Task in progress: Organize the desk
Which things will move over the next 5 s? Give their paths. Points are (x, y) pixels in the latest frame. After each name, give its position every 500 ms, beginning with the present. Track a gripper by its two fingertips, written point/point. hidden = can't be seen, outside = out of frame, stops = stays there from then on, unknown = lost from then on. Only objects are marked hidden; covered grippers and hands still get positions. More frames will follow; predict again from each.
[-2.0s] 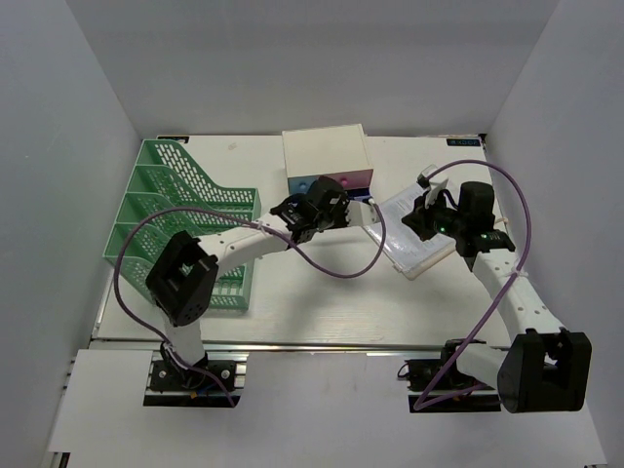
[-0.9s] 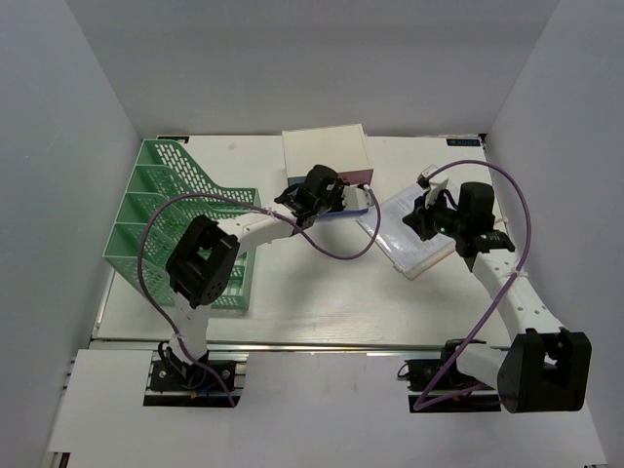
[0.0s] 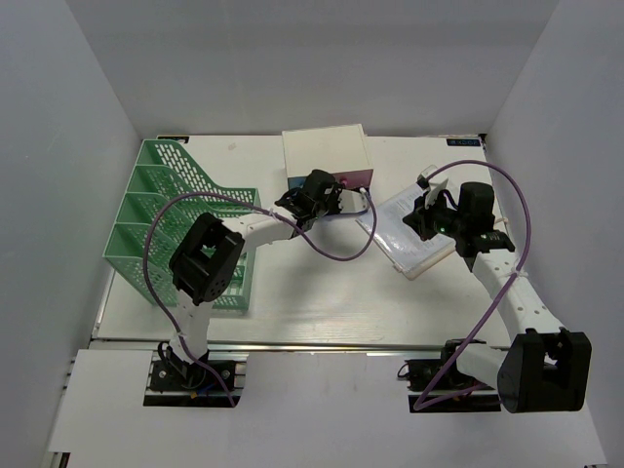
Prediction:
robot's left gripper: (326, 191)/(327, 197) (327, 190)/(328, 193) (304, 218)/(305, 218) (269, 235)/(293, 253) (268, 235)/(292, 252) (268, 235)/(292, 253) (267, 235)/(292, 253) (270, 235)/(294, 255) (272, 236)/(296, 259) (276, 238)/(298, 263) (278, 240)/(300, 265)
robot's right gripper: (404, 218)/(404, 218) (402, 219)/(402, 219) (382, 246)/(382, 246) (364, 221)/(364, 221) (344, 205)/(344, 205) (338, 204)/(338, 204) (332, 199)/(332, 199) (353, 201)/(372, 176) (415, 223)/(439, 224) (443, 245)/(465, 256) (442, 250)/(460, 263)

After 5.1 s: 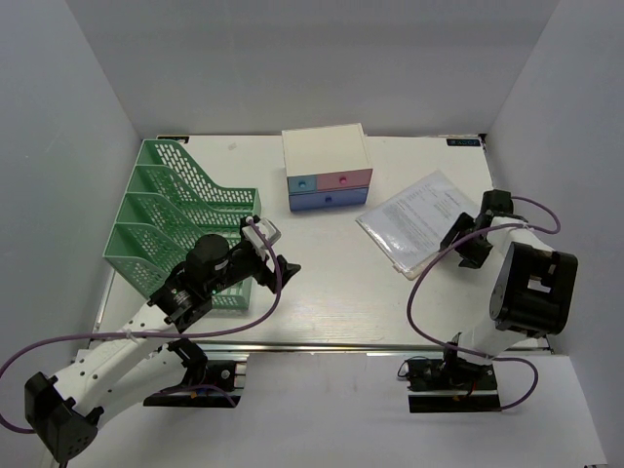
clear document pouch: (427, 222) (425, 222) (423, 222) (423, 226) (431, 230) (444, 216) (441, 209) (423, 203) (419, 211) stops
robot's left gripper: (279, 240)/(300, 265) (279, 240)/(300, 266) (280, 240)/(301, 266) (280, 241)/(301, 267) (296, 250)/(312, 278) (322, 255)/(333, 277) (344, 253)/(355, 263) (369, 227)/(377, 232) (381, 224)/(385, 223) (387, 224)/(390, 219) (377, 223)/(380, 218)
robot's right gripper: (441, 250)/(460, 264) (442, 242)/(457, 255) (446, 241)/(449, 244) (450, 249)/(450, 249) (459, 227)/(459, 227) (459, 207)/(459, 207) (457, 197)/(457, 197) (446, 187)/(446, 187) (438, 197)/(438, 197) (438, 203)/(438, 203) (443, 196)/(443, 196)

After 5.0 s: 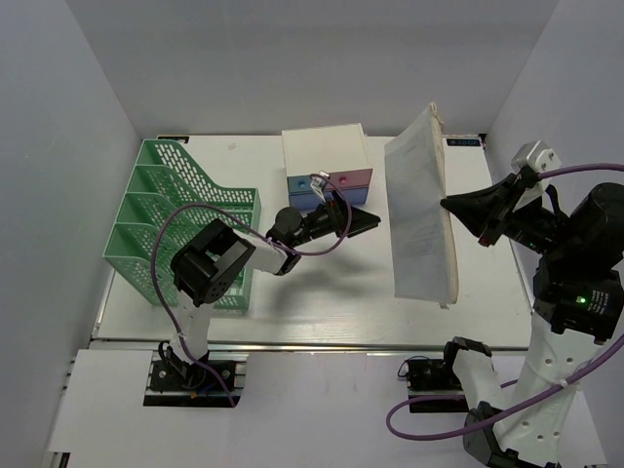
clear document pouch: (421, 210) (420, 210) (417, 210) (415, 213) (407, 222) (399, 230) (397, 228) (403, 213) (408, 197) (384, 188) (324, 199)
robot's left gripper: (377, 223)/(380, 218) (385, 216)/(386, 214) (394, 205)/(392, 205) (396, 204)/(396, 204) (381, 209)/(381, 209) (356, 227)/(356, 227) (351, 233)/(351, 233) (347, 212)/(350, 224) (304, 202)/(319, 222) (269, 238)/(279, 256) (261, 260)/(269, 274)
robot's right gripper: (443, 196)/(443, 196) (442, 195)/(442, 195) (439, 195)/(439, 195) (442, 195)/(442, 195) (440, 208)/(463, 190) (430, 217)/(458, 194) (418, 228)/(424, 208) (419, 222)/(422, 208) (425, 186)/(430, 173) (396, 171)/(400, 159) (327, 187)/(329, 176)

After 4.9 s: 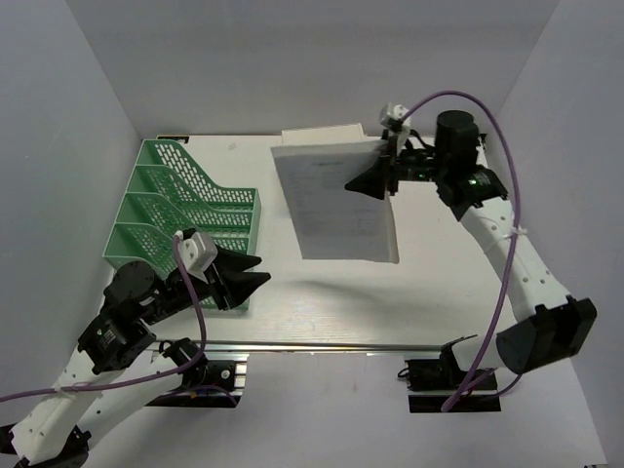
clear document pouch: (337, 201) (264, 191) (210, 202) (181, 209) (165, 217) (157, 223) (161, 235) (166, 242) (170, 246) (176, 248) (176, 248)
robot's left gripper: (263, 258)/(271, 272) (245, 268)/(252, 281) (241, 269)/(247, 282) (243, 269)/(249, 282) (242, 273)/(247, 285) (239, 281)/(244, 293) (234, 285)/(239, 298) (233, 286)/(238, 299) (235, 286)/(240, 299) (242, 283)/(246, 295) (250, 268)/(261, 293)
robot's right gripper: (344, 184)/(346, 174) (271, 178)/(272, 165) (218, 190)/(217, 177) (187, 201)/(186, 188) (168, 211)/(167, 198) (158, 215)/(158, 202) (162, 228)/(162, 216) (161, 241)/(161, 216) (168, 246)/(167, 217) (208, 244)/(204, 210) (272, 221)/(278, 189)

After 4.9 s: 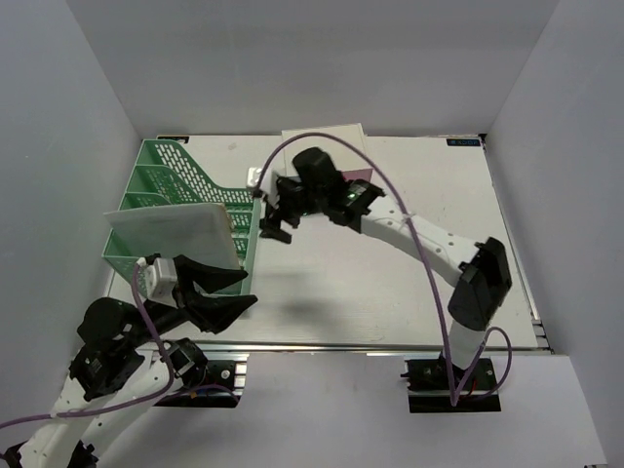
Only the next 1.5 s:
robot's left gripper: (248, 271)/(257, 293) (276, 251)/(294, 279) (299, 258)/(315, 282) unknown
robot's right gripper: (260, 234)/(263, 202) (350, 209)/(369, 182) (385, 224)/(413, 207) unknown

